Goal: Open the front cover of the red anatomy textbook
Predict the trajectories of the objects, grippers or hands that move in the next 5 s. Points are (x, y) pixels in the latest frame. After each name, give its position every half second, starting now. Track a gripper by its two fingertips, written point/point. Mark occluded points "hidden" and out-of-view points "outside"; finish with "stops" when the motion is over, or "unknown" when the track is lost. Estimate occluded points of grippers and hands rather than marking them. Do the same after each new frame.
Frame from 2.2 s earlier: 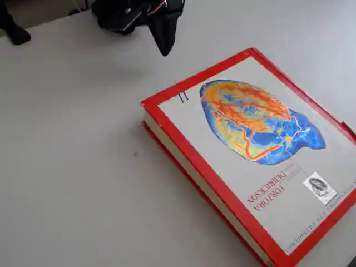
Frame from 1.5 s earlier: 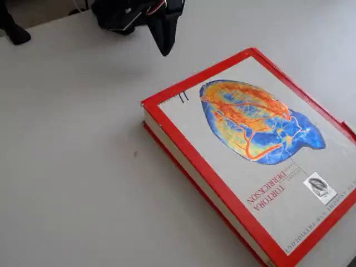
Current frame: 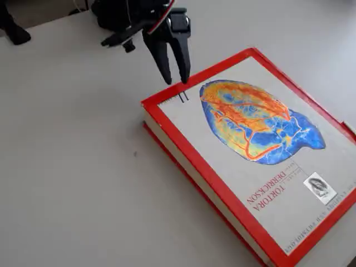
red anatomy textbook front cover: (260, 145) (260, 145) (271, 127) (283, 107) (305, 81) (326, 55) (328, 66) (330, 77) (330, 81) stops
black robot gripper: (169, 84)/(185, 83) (169, 92)/(185, 95) (180, 66)/(202, 70) (189, 46)/(215, 50) outside outside outside (169, 39)/(171, 39) (167, 44)/(169, 44) (164, 52)/(166, 52) (163, 56)/(165, 56)

